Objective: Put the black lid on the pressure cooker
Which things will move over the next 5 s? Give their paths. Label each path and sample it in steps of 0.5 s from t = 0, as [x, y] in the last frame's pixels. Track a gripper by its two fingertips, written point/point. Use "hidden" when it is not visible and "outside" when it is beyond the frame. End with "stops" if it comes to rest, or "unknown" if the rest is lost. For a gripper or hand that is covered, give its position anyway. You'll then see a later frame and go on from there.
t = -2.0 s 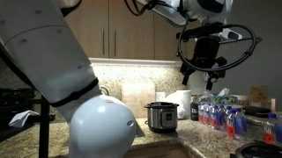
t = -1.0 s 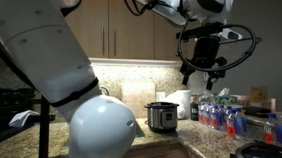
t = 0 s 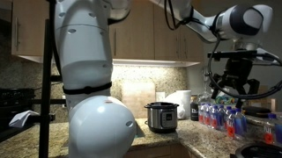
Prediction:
black lid: [266, 153] [266, 153] [266, 153] [266, 153] [266, 153] [267, 153] [269, 153] [270, 153] stops
gripper: [237, 107]/[214, 99] [249, 134]/[227, 123] [248, 133]/[227, 122] [243, 141]/[232, 125] [255, 144]/[250, 126] [263, 144]/[261, 126] [268, 146]/[264, 128] [272, 147]/[267, 127] [267, 151]/[263, 132] [272, 149]/[270, 136] [267, 148]/[267, 144]

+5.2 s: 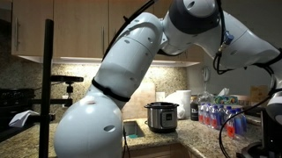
black lid: [272, 154] [265, 144] [258, 134] [249, 125] [233, 118] [217, 108] [200, 98] [187, 92] [181, 94] [174, 96] [170, 98]
gripper: [267, 147]/[267, 145] [265, 145]/[264, 143] [251, 128]/[250, 126] [234, 110]/[233, 108] [222, 105]/[222, 103] [213, 101]/[213, 100] [196, 87]/[195, 86] [179, 85]/[179, 84] [167, 85]/[167, 84] [166, 85]/[166, 84] [169, 94]/[169, 93]

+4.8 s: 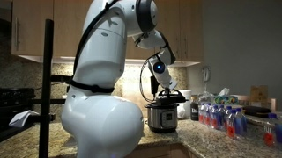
black lid: [171, 97] [168, 98] [166, 99] [164, 100] [163, 101] stops
gripper: [168, 91]/[168, 90] [167, 94]/[166, 93] [164, 93]/[164, 92] [162, 93]/[162, 92] [158, 93]/[158, 93] [162, 94]/[162, 93] [159, 95]/[159, 94] [156, 96]/[156, 95] stops

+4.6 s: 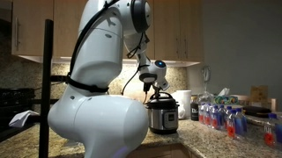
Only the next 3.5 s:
gripper: [156, 97]/[156, 96] [156, 97]/[156, 96] [156, 98]/[157, 93] [158, 98]/[160, 91] [161, 96]/[162, 89] [165, 86]/[166, 79] [191, 91]/[190, 84] [205, 93]/[201, 91]

